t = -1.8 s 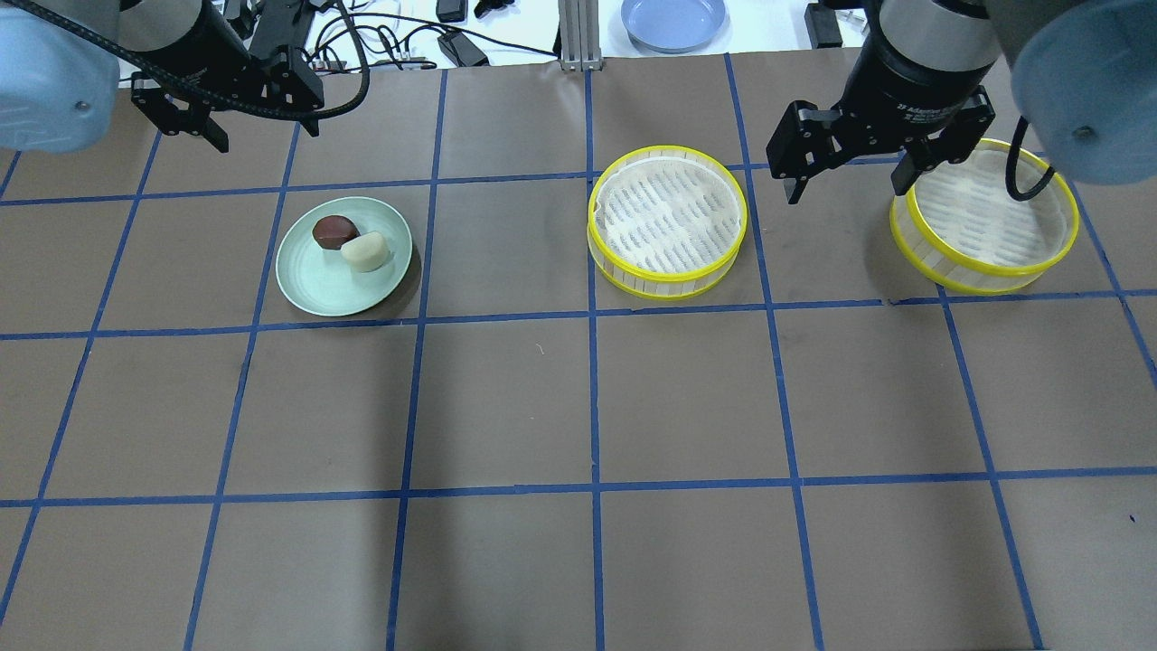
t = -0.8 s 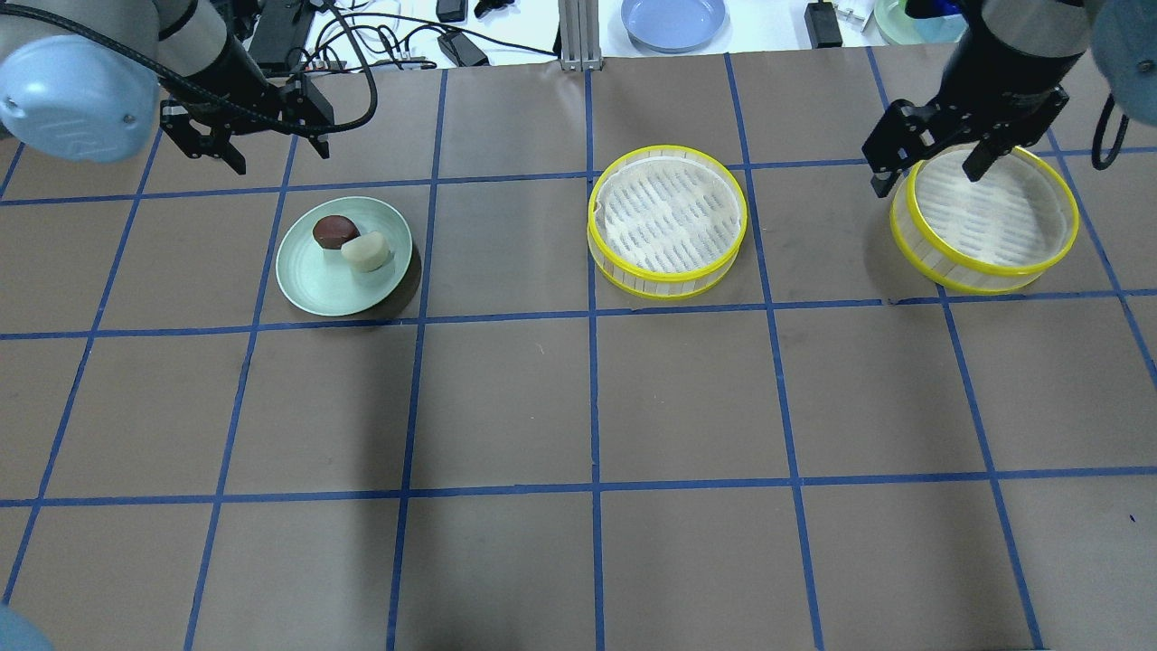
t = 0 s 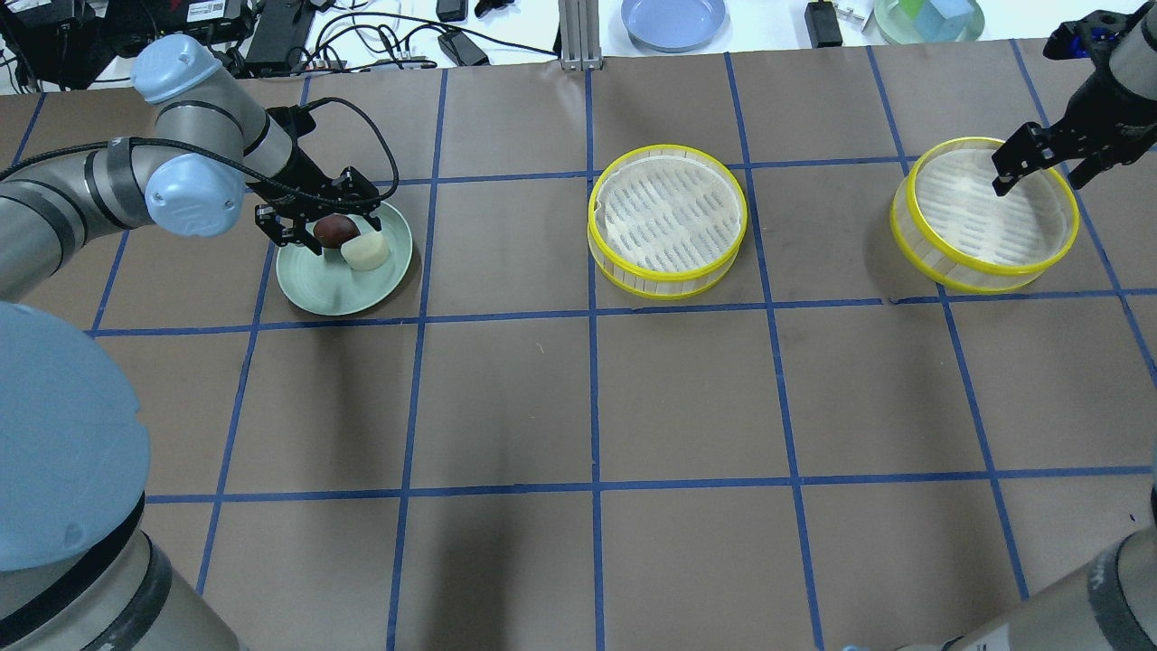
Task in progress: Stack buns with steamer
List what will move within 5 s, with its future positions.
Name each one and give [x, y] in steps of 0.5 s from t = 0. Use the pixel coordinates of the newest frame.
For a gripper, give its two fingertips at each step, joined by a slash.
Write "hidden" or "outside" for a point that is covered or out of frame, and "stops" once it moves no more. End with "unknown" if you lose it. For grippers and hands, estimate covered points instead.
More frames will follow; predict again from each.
white bun: [365, 251] [365, 251] [367, 250] [445, 199] [523, 152] [616, 199] [631, 228] [633, 233] [633, 233] hidden hidden
yellow-rimmed steamer basket: [983, 217] [983, 217] [983, 217] [984, 221] [985, 224] [989, 223] [995, 206] [969, 180] [874, 155] [807, 159] [746, 170]
robot's left gripper: [319, 249]/[373, 226] [333, 268]/[383, 246] [350, 250]/[361, 245] [388, 197]/[396, 191] [523, 161]/[527, 156] [619, 204]/[624, 199] [624, 220]/[644, 196] [528, 165]/[577, 120] [337, 167]/[399, 145] [286, 196]/[350, 187] [298, 224]/[355, 218]
robot's right gripper: [1000, 190]/[1071, 184] [1027, 184]/[1096, 178] [1047, 199]/[1110, 192] [1045, 211]/[1082, 206] [1055, 216]/[1062, 215] [1062, 211]/[1068, 210] [1073, 193]/[1080, 192] [1051, 172]/[1058, 172] [962, 152]/[969, 152] [818, 155]/[824, 155] [779, 177]/[786, 178]

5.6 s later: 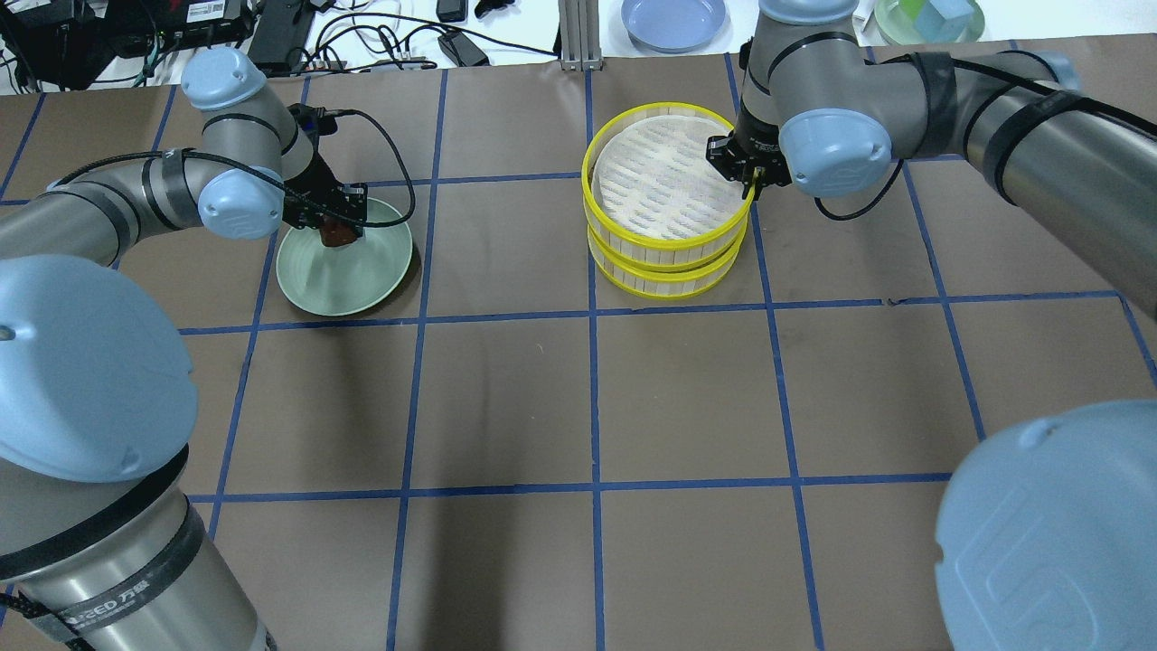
brown bun: [338, 230] [351, 199] [395, 164] [496, 139] [591, 150] [626, 185] [635, 205] [640, 213] stops
robot's left gripper: [325, 234]/[358, 230] [347, 208]/[359, 204] [387, 164]/[398, 157] [497, 140]/[505, 131] [590, 150]/[597, 141] [621, 192]/[638, 169] [625, 201]/[661, 149] [550, 143]/[598, 87] [379, 129]/[443, 99] [267, 153]/[345, 135] [227, 173]/[315, 158]
robot's right gripper: [748, 195]/[754, 195] [744, 196]/[750, 197] [746, 198]/[753, 199] [748, 203]/[754, 204] [747, 206]/[756, 207] [736, 182]/[787, 189] [745, 164]/[827, 174] [776, 174]/[874, 184] [788, 180]/[890, 182] [793, 166]/[896, 164] [792, 146]/[896, 144]

